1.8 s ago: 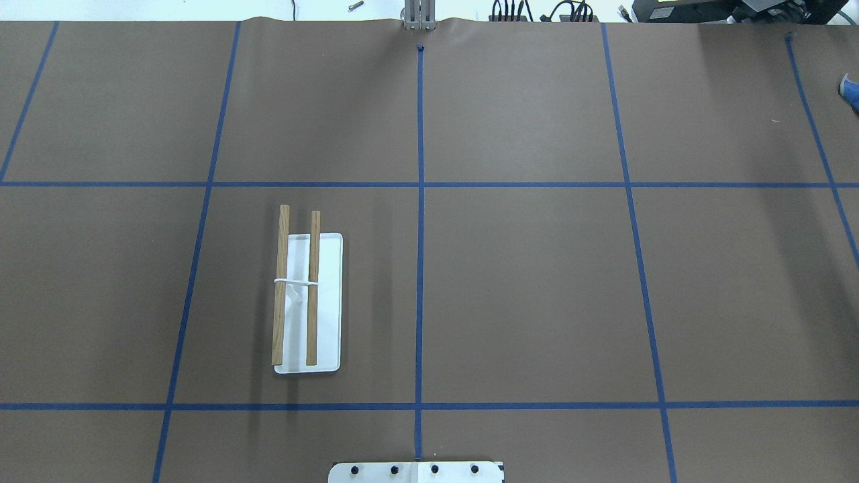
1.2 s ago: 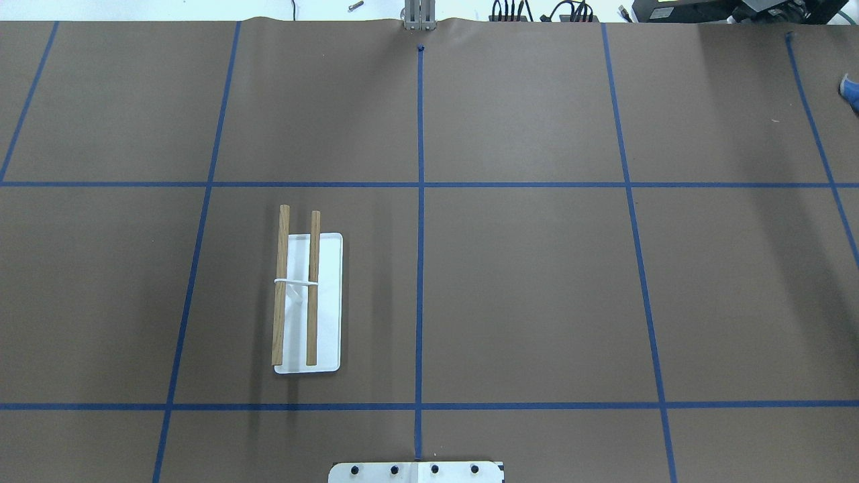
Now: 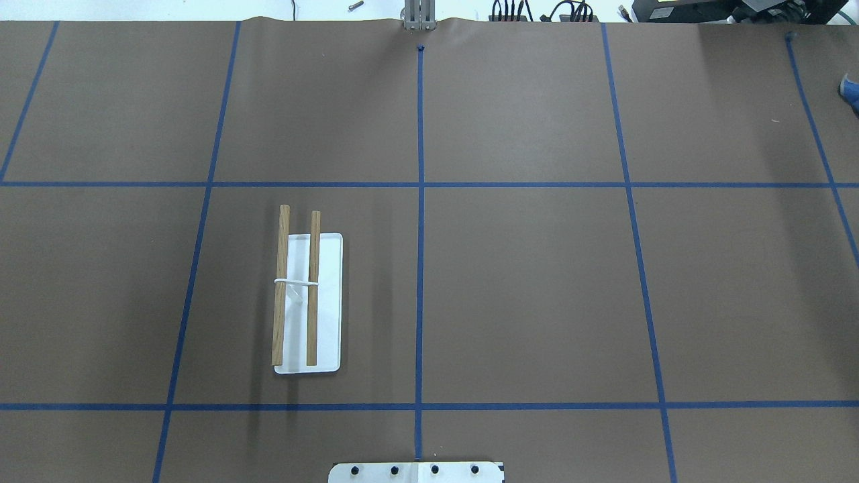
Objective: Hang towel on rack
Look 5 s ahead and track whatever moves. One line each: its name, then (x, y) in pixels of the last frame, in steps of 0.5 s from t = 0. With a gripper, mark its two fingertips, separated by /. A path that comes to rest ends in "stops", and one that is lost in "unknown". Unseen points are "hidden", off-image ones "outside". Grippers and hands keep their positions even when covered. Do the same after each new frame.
blue towel: (852, 93) (852, 93) (852, 93) (852, 93) (852, 93) (851, 93) (850, 91) (844, 95) (818, 89) (787, 81) (756, 73)
robot's left gripper: outside outside outside outside outside outside outside outside outside outside outside/(1, 17)
robot's right gripper: outside (856, 165)/outside outside (855, 145)/outside outside outside outside outside outside (842, 61)/(843, 61) (756, 65)/(758, 65)

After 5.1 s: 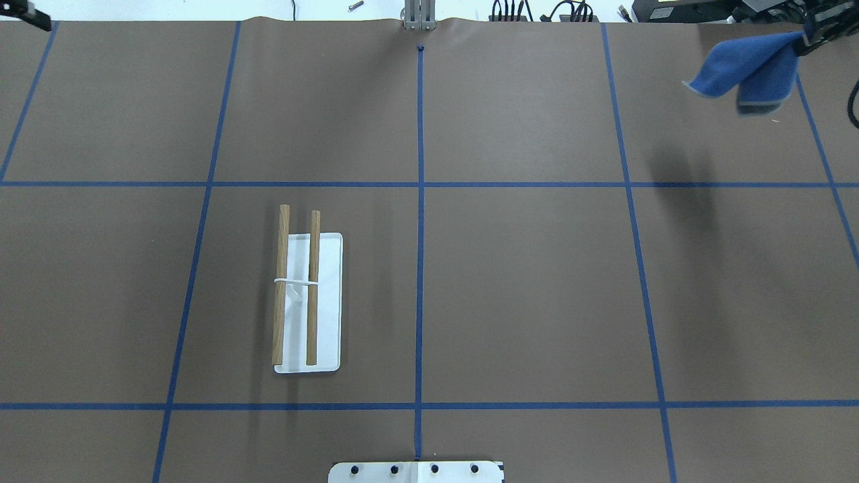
blue towel: (749, 71) (626, 100) (555, 116) (505, 109) (477, 91) (460, 79) (452, 76) (443, 77) (439, 84) (441, 88) (424, 167)
robot's left gripper: outside/(33, 7) (119, 63)/(171, 22) (229, 113)/(269, 55) (294, 145)/(324, 86) (340, 161)/(362, 101) (366, 149)/(375, 84) (376, 146)/(377, 80) (384, 138)/(378, 77) (390, 129)/(383, 80) (388, 102)/(388, 101) (384, 102)/(383, 101)
robot's right gripper: (731, 68)/(732, 68) (636, 90)/(638, 90) (573, 106)/(575, 106) (528, 93)/(530, 94) (499, 71)/(501, 71) (481, 53)/(483, 54) (471, 44)/(473, 45) (462, 44)/(464, 45) (452, 53)/(454, 54) (452, 58)/(454, 59) (427, 67)/(473, 86)

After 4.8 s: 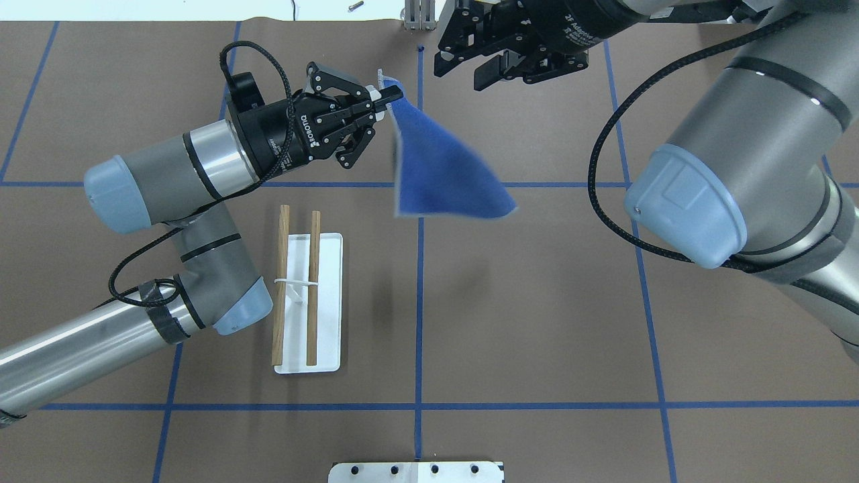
blue towel: (442, 169) (388, 164) (365, 196) (346, 232) (315, 255) (299, 265) (294, 266) (304, 276) (313, 283) stops
robot's left gripper: (386, 101)/(386, 100) (366, 127)/(366, 127) (335, 173)/(335, 172) (287, 214)/(287, 214) (228, 255)/(228, 255) (196, 264)/(196, 264) (173, 273)/(173, 272) (160, 282)/(157, 278) (141, 297)/(121, 263) (97, 232)/(69, 194) (31, 140)/(24, 106)
robot's right gripper: (436, 66)/(462, 77) (428, 69)/(496, 96) (440, 76)/(506, 102) (458, 73)/(522, 100) (504, 67)/(563, 95) (542, 55)/(598, 82) (556, 49)/(612, 76) (560, 51)/(615, 77) (559, 51)/(615, 78) (564, 48)/(620, 75) (601, 26)/(654, 55)

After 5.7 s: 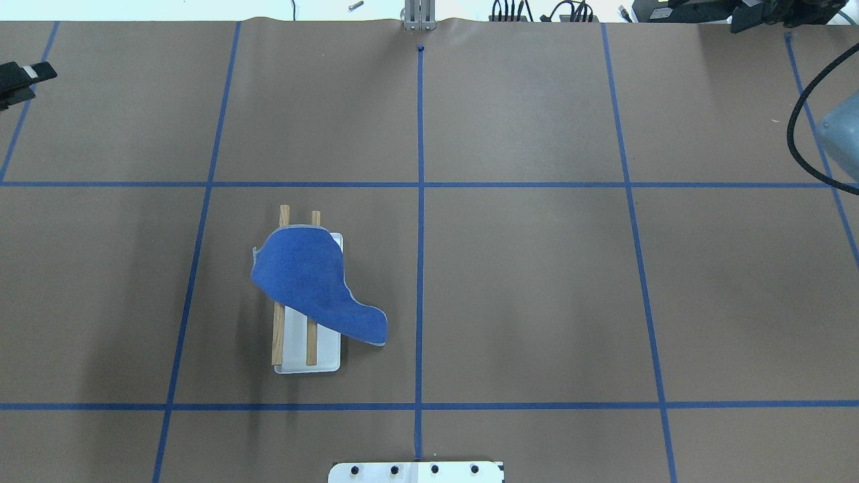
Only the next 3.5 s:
robot's right gripper: (683, 7)/(737, 29) (749, 46)/(803, 59) (807, 82)/outside outside outside (855, 151)/outside stops

